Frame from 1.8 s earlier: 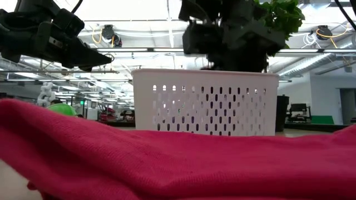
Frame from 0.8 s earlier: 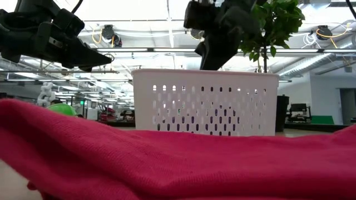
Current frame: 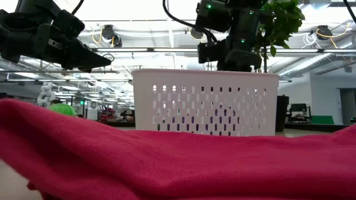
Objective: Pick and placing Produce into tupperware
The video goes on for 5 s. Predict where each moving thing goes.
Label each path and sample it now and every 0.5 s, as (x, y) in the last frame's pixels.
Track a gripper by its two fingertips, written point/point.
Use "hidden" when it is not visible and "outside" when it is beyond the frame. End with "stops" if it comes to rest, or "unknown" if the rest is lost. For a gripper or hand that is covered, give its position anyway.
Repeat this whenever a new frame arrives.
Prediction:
robot's left gripper: (110, 62)/(110, 62) (110, 62)/(110, 62) (110, 62)/(110, 62) (110, 63)/(110, 62) (110, 62)/(110, 62) (110, 63)/(110, 62) (110, 63)/(110, 62) (110, 63)/(110, 63) (103, 46)/(103, 46) (79, 26)/(79, 26) (76, 25)/(76, 25)
robot's right gripper: (221, 110)/(221, 110) (227, 110)/(227, 110) (214, 78)/(214, 78) (229, 29)/(229, 29) (255, 25)/(255, 25) (260, 43)/(260, 43) (268, 54)/(268, 54) (269, 59)/(269, 59) (270, 61)/(270, 61) stops

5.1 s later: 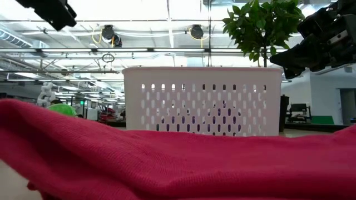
green toy bell pepper: (58, 120) (58, 120) (58, 120) (58, 120) (58, 120) (58, 120) (58, 120) (58, 120) (58, 120) (57, 108) (69, 117)
robot's left gripper: (76, 24)/(76, 23) (60, 41)/(58, 40) (61, 76)/(34, 60) (73, 81)/(47, 61) (68, 106)/(44, 93) (77, 117)/(57, 107) (75, 137)/(47, 138) (79, 139)/(53, 143) (78, 139)/(53, 142) (76, 128)/(58, 126) (90, 84)/(77, 75)
robot's right gripper: (270, 63)/(270, 63) (271, 67)/(271, 67) (271, 69)/(271, 69) (271, 69)/(271, 69) (271, 70)/(271, 70) stops

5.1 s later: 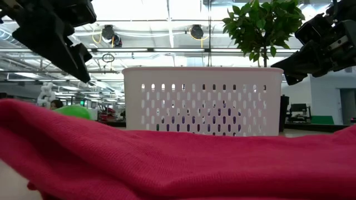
green toy bell pepper: (72, 121) (62, 120) (52, 119) (52, 120) (53, 120) (53, 120) (52, 120) (53, 120) (58, 119) (73, 101) (101, 56)
robot's left gripper: (90, 80)/(77, 71) (76, 90)/(63, 79) (72, 70)/(12, 49) (71, 107)/(17, 107) (79, 121)/(40, 127) (77, 128)/(42, 132) (72, 138)/(35, 146) (72, 137)/(43, 142) (73, 137)/(49, 141) (93, 124)/(74, 124) (123, 65)/(109, 57)

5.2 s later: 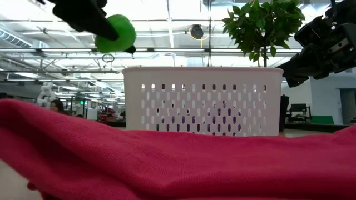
white perforated plastic basket: (202, 103) (202, 103) (202, 103) (201, 103) (195, 103) (189, 103) (185, 103) stops
green toy bell pepper: (115, 34) (140, 31) (165, 43) (184, 56) (183, 73) (182, 91) (181, 104) (180, 112) (178, 120) stops
robot's left gripper: (135, 49)/(121, 38) (157, 44)/(149, 32) (194, 37)/(185, 25) (202, 72)/(181, 65) (200, 82)/(171, 82) (199, 101)/(172, 104) (197, 116)/(167, 119) (201, 112)/(167, 117) (191, 31)/(171, 28) (137, 28)/(136, 27) (138, 39)/(138, 39)

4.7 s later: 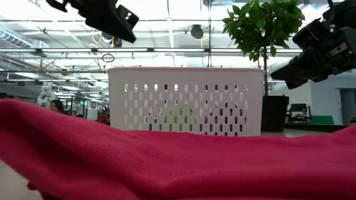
robot's left gripper: (134, 40)/(134, 40) (130, 54)/(130, 54) (113, 83)/(113, 83) (119, 101)/(119, 101) (119, 101)/(119, 101) (117, 105)/(117, 105) (119, 102)/(119, 103) (122, 99)/(122, 99) (106, 76)/(106, 76) (97, 55)/(97, 55) (94, 32)/(94, 32)
robot's right gripper: (271, 79)/(271, 79) (269, 79)/(269, 79) (264, 82)/(264, 82) (254, 93)/(254, 93) (247, 95)/(247, 95) (234, 95)/(234, 95) (233, 97)/(233, 97) (235, 95)/(235, 95) (250, 75)/(250, 75) (260, 62)/(260, 62) (263, 42)/(263, 42)

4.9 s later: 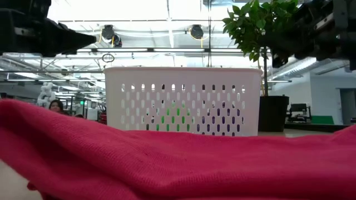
robot's left gripper: (94, 37)/(94, 37) (95, 8)/(95, 8) outside outside (83, 16)/(83, 16) (89, 34)/(89, 34) (86, 41)/(86, 41) (82, 48)/(82, 48) (82, 48)/(82, 48) (72, 26)/(72, 26) (78, 45)/(78, 45)
robot's right gripper: (259, 51)/(259, 51) (272, 32)/(272, 32) (281, 31)/(281, 31) (286, 29)/(286, 29) (285, 29)/(285, 29) (284, 37)/(284, 37) (281, 50)/(281, 50) (276, 59)/(276, 59) (276, 59)/(276, 59) stops

